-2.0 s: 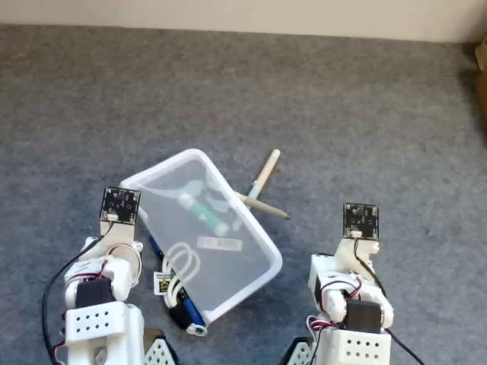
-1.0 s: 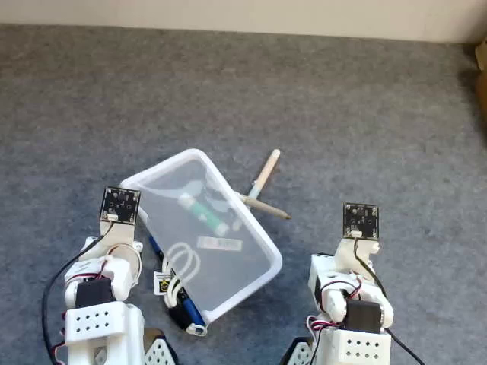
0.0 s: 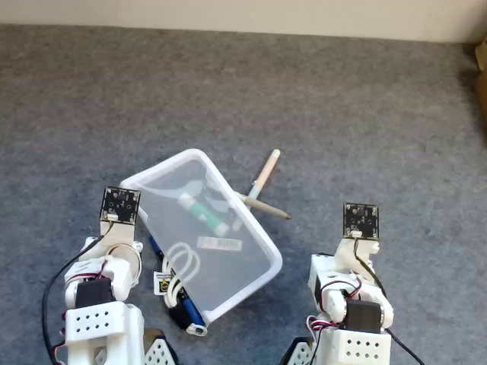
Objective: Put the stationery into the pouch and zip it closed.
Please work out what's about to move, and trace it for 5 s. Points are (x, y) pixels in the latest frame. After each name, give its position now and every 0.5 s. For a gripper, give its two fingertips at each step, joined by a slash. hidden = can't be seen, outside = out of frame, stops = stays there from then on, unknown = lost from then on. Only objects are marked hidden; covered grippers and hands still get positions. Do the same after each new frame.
white mesh zipper pouch: (201, 232) (201, 232) (201, 232) (201, 232) (201, 232) (201, 232) (201, 232) (201, 232) (201, 232) (193, 226) (162, 201)
blue and black marker: (177, 282) (177, 282) (177, 282) (177, 282) (177, 282) (177, 282) (177, 282) (177, 282) (177, 282) (177, 277) (174, 258)
left gripper: (122, 257)/(129, 258) (122, 257)/(129, 258) (122, 257)/(129, 258) (122, 256)/(130, 257) (107, 246)/(115, 246) (102, 244)/(109, 243) (100, 244)/(107, 243) (89, 245)/(97, 243) (82, 245)/(90, 243) stops
right gripper: (324, 262)/(332, 263) (324, 262)/(332, 263) (324, 262)/(332, 263) (324, 262)/(332, 263) (324, 261)/(332, 262) (304, 262)/(311, 261) (278, 263)/(285, 260) (254, 285)/(260, 280) (239, 306)/(243, 300) (228, 298)/(232, 292) (220, 246)/(225, 241)

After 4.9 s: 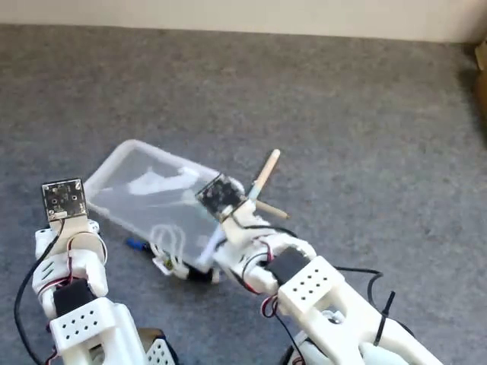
white mesh zipper pouch: (163, 202) (159, 195) (159, 195) (159, 195) (159, 195) (160, 195) (163, 204) (167, 197) (167, 194) (155, 178) (139, 166)
right gripper: (218, 250)/(224, 245) (226, 231)/(231, 226) (214, 244)/(227, 235) (202, 257)/(223, 245) (192, 267)/(221, 252) (195, 274)/(219, 259) (198, 277)/(205, 268) (202, 259)/(208, 252) (207, 252)/(213, 246) (204, 229)/(211, 223) (197, 206)/(209, 199)

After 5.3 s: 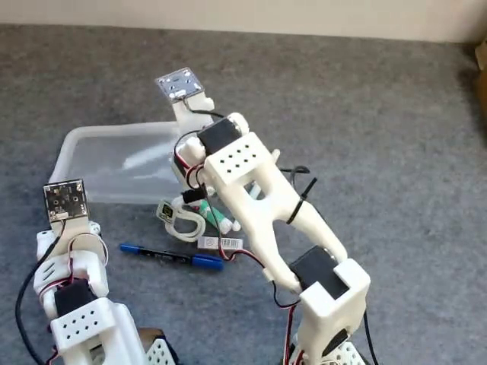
white mesh zipper pouch: (128, 162) (128, 162) (128, 162) (122, 162) (117, 161) (112, 160) (107, 158) (104, 158) (105, 160) (107, 162) (110, 163)
left gripper: (84, 246)/(91, 244) (84, 246)/(91, 244) (83, 246)/(91, 244) (83, 246)/(90, 244) (82, 246)/(90, 244) (81, 236)/(100, 229) (79, 218)/(120, 204) (77, 202)/(146, 190) (72, 206)/(143, 194) (75, 209)/(147, 199) (84, 205)/(152, 200)
right gripper: (191, 192)/(207, 185) (194, 190)/(222, 186) (192, 202)/(219, 202) (192, 204)/(212, 202) (192, 206)/(205, 202) (182, 200)/(191, 195) (167, 191)/(173, 186) (156, 188)/(162, 182) (146, 187)/(152, 181) (149, 187)/(155, 181) (155, 186)/(161, 179)

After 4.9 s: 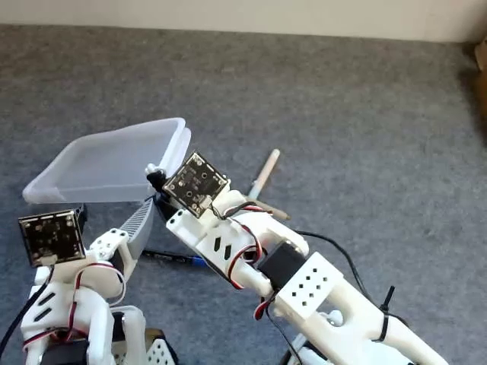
white mesh zipper pouch: (110, 163) (108, 163) (106, 163) (103, 163) (97, 161) (99, 157) (121, 152) (131, 153) (127, 154) (133, 160) (142, 167)
left gripper: (84, 204)/(152, 198) (87, 209)/(153, 207) (92, 205)/(150, 203) (96, 200)/(147, 199) (94, 198)/(135, 192) (92, 194)/(120, 187) (88, 194)/(95, 192) (86, 194)/(93, 192) (79, 195)/(85, 194) (79, 196)/(97, 197) (81, 198)/(115, 200)
right gripper: (155, 186)/(161, 179) (152, 186)/(158, 179) (149, 188)/(155, 182) (146, 190)/(152, 184) (145, 195)/(151, 189) (148, 196)/(155, 190) (157, 190)/(164, 184) (178, 175)/(184, 169) (195, 163)/(201, 157) (198, 174)/(204, 168) (197, 191)/(204, 183)

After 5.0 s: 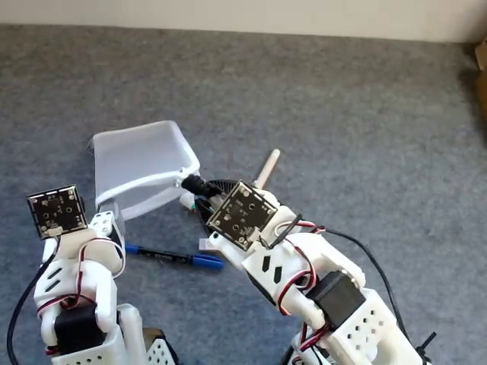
white mesh zipper pouch: (142, 167) (135, 170) (134, 173) (134, 176) (133, 175) (134, 172) (135, 170) stops
left gripper: (81, 198)/(115, 200) (82, 202)/(91, 202) (83, 203)/(91, 203) (82, 203)/(91, 202) (78, 196)/(86, 194) (79, 187)/(87, 185) (83, 182)/(91, 180) (86, 181)/(93, 179) stops
right gripper: (197, 191)/(204, 183) (196, 191)/(203, 183) (197, 208)/(232, 169) (201, 204)/(242, 171) (210, 193)/(250, 168) (220, 185)/(258, 166) (229, 182)/(266, 167) (233, 183)/(270, 171) (238, 182)/(273, 172) (251, 175)/(285, 172) (253, 170)/(286, 171)

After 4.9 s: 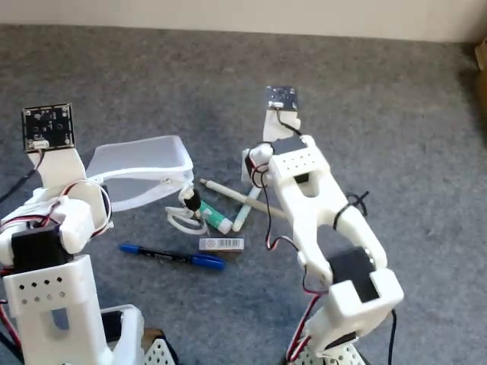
beige pen: (245, 199) (245, 199) (245, 199) (245, 199) (250, 206) (243, 218) (236, 226) (237, 229) stops
right gripper: (253, 170)/(286, 172) (255, 167)/(287, 170) (256, 161)/(287, 164) (266, 160)/(283, 163) (265, 163)/(275, 164) (264, 161)/(273, 162) (265, 156)/(275, 158) (267, 153)/(277, 154) (269, 151)/(279, 153) (268, 148)/(277, 149) (263, 148)/(273, 150)

